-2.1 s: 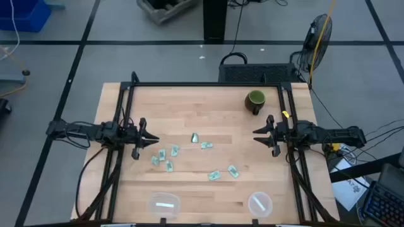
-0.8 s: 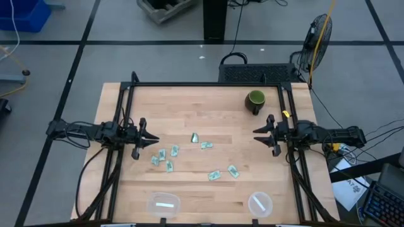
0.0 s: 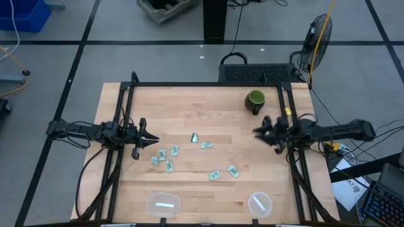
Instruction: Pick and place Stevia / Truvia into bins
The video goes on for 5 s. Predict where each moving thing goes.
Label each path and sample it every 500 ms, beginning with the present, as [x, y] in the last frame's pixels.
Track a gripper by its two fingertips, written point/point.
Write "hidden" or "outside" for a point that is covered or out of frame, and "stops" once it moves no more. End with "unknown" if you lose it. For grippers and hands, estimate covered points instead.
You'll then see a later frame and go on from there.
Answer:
green sweetener packet: [233, 171] [233, 171] [233, 171] [233, 171] [232, 172] [233, 173] [234, 173] [245, 180] [255, 190] [259, 203] [259, 206]
robot's right gripper: [255, 136]/[253, 132] [234, 157]/[234, 152] [233, 166]/[234, 161] [229, 171]/[230, 166] [230, 170]/[230, 167] [228, 170]/[228, 170] [229, 169]/[229, 169] [243, 178]/[243, 178] [257, 189]/[257, 189] [256, 202]/[256, 202] [257, 204]/[257, 204]

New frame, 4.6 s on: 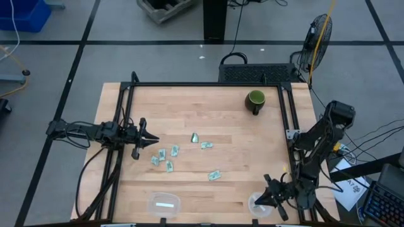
robot's right gripper: [257, 205]/[257, 205] [257, 203]/[257, 203] [257, 203]/[257, 202] [253, 197]/[252, 194] [230, 179]/[230, 176] [218, 177]/[217, 171] [216, 180]/[215, 173] [217, 176]/[216, 173] [215, 173]/[215, 173] [215, 171]/[215, 171] [216, 173]/[217, 164]

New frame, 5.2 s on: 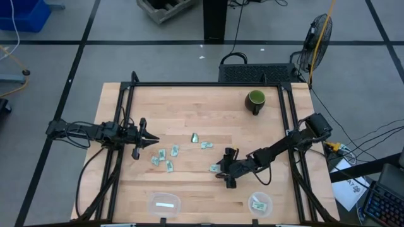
green sweetener packet: [216, 168] [215, 170] [216, 172] [223, 181] [244, 195] [258, 199] stops
robot's right gripper: [216, 174]/[216, 164] [216, 172]/[216, 166] [215, 171]/[215, 169] [223, 179]/[223, 179] [248, 197]/[248, 197] [262, 202]/[262, 202] [262, 205]/[263, 202] [261, 211]/[261, 207] [262, 206]/[263, 201] [253, 209]/[253, 204] [236, 196]/[234, 189]

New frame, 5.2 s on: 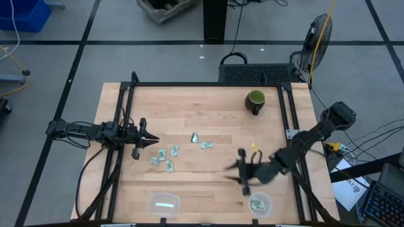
green sweetener packet: [206, 145] [206, 145] [206, 145] [206, 145] [207, 145] [210, 146] [224, 162] [246, 182] [256, 194] [259, 202] [260, 207]
robot's right gripper: [225, 176]/[224, 169] [212, 147]/[212, 140] [210, 148]/[209, 142] [211, 145]/[211, 140] [212, 142]/[212, 142] [211, 146]/[211, 146] [227, 160]/[227, 160] [250, 185]/[250, 185] [267, 202]/[267, 202] [267, 213]/[267, 213] [264, 212]/[264, 211]

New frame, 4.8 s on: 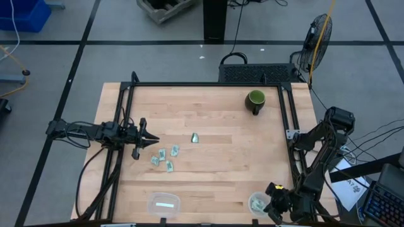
robot's left gripper: [160, 139]/[159, 141] [160, 139]/[159, 141] [160, 139]/[159, 141] [159, 139]/[159, 141] [158, 137]/[158, 139] [156, 132]/[156, 134] [163, 131]/[163, 132] [173, 132]/[173, 134] [191, 128]/[191, 129] [194, 128]/[198, 133] [191, 130]/[195, 136]
robot's right gripper: [265, 212]/[265, 212] [262, 213]/[263, 210] [241, 185]/[242, 184] [222, 163]/[222, 163] [234, 135]/[234, 135] [249, 130]/[249, 130] [254, 129]/[254, 129] stops

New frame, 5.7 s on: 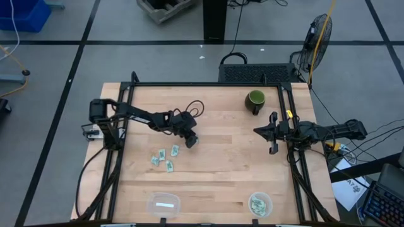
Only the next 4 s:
bent green sweetener packet: [195, 139] [195, 142] [191, 147] [176, 164] [164, 192] [162, 205] [167, 204] [170, 204] [174, 204]
robot's left gripper: [195, 135]/[197, 139] [196, 137]/[197, 138] [195, 142]/[195, 142] [177, 160]/[177, 160] [168, 191]/[168, 191] [167, 203]/[167, 203] [171, 203]/[171, 204] [172, 202]/[170, 207] [176, 186]/[174, 192]

